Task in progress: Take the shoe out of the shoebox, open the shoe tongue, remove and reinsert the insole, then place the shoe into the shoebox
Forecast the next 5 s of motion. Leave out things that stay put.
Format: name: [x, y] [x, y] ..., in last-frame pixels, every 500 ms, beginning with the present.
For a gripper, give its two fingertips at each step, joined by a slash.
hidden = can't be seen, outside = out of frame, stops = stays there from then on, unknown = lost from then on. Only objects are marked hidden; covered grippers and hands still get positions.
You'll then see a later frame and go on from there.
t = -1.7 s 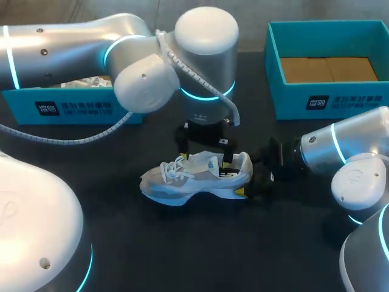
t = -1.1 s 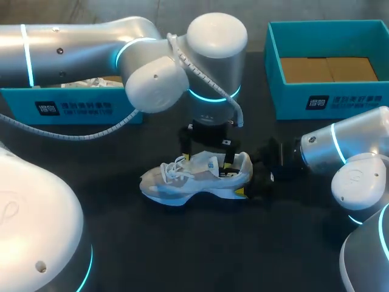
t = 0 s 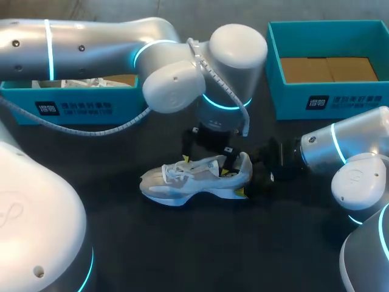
robot's left gripper: [190, 160]/[220, 170] [183, 164]/[213, 172] [171, 162]/[203, 168] [172, 157]/[198, 160] [190, 159]/[192, 159] [181, 155]/[183, 155] [157, 166]/[159, 165] [148, 178]/[150, 178] [139, 180]/[164, 179] [136, 161]/[168, 162] [140, 135]/[166, 146]

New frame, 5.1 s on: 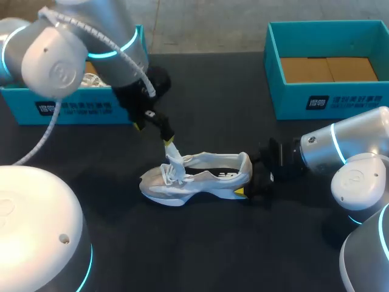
robot's left gripper: [144, 129]/[168, 142] [155, 109]/[166, 129] [169, 110]/[166, 119] [169, 113]/[169, 113] [181, 120]/[181, 120] [212, 137]/[212, 138] [219, 160]/[219, 161] [219, 173]/[219, 173] [218, 183]/[218, 184] [218, 184]/[216, 187] [217, 182]/[214, 189]

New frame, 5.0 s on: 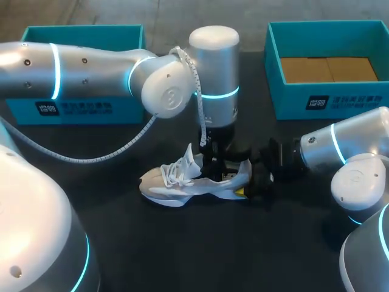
blue and black insole: [199, 179] [199, 179] [199, 179] [199, 178] [200, 176] [201, 174] [203, 173] stops
robot's left gripper: [217, 182]/[214, 189] [215, 183]/[214, 185] [216, 181]/[215, 181] [215, 175]/[215, 175] [215, 169]/[215, 169] [218, 163]/[217, 164] [225, 160]/[224, 160] [235, 159]/[235, 160] [234, 153]/[228, 166] [231, 143]/[220, 171] [228, 142]/[219, 174]

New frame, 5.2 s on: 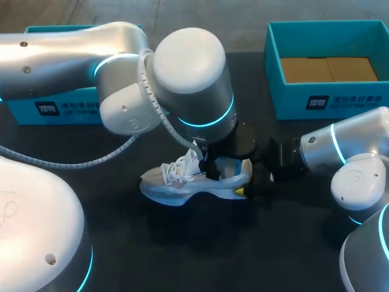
blue and black insole: [204, 172] [205, 171] hidden hidden hidden hidden hidden [209, 159] [214, 148] [222, 136] [229, 127]
robot's left gripper: [228, 142]/[218, 174] [225, 133]/[218, 166] [226, 135]/[222, 169] [230, 134]/[227, 168] [231, 140]/[229, 159] [229, 148]/[229, 154] [229, 149]/[229, 150] [226, 144]/[227, 146] [231, 132]/[232, 134] [239, 119]/[240, 121] [250, 110]/[250, 112]

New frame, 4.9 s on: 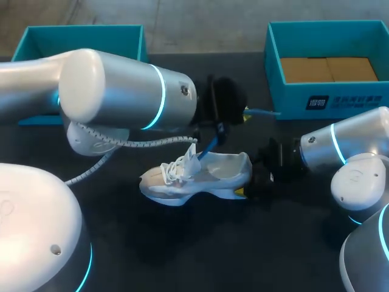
blue and black insole: [228, 129] [233, 123] [235, 114] [237, 105] [237, 94] [234, 84] [225, 83] [219, 87] [219, 83] [231, 85] [240, 88]
robot's left gripper: [247, 113]/[247, 115] [254, 106]/[255, 108] [256, 103]/[256, 105] [256, 86]/[257, 88] [258, 71]/[258, 72] [254, 55]/[254, 56] [240, 50]/[240, 50] [231, 53]/[231, 53] [229, 50]/[229, 50] [242, 45]/[242, 45] [245, 50]/[245, 50]

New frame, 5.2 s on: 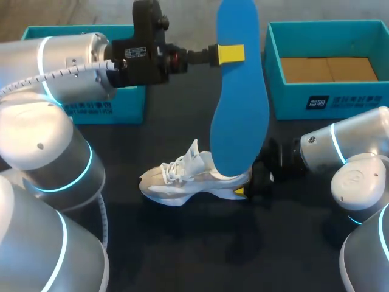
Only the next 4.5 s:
robot's right gripper: [235, 193]/[237, 170] [235, 193]/[237, 170] [235, 193]/[237, 170] [235, 194]/[237, 169] [239, 190]/[242, 165] [242, 181]/[247, 156] [239, 173]/[246, 148] [239, 170]/[243, 143] [237, 165]/[240, 138] [233, 162]/[234, 136]

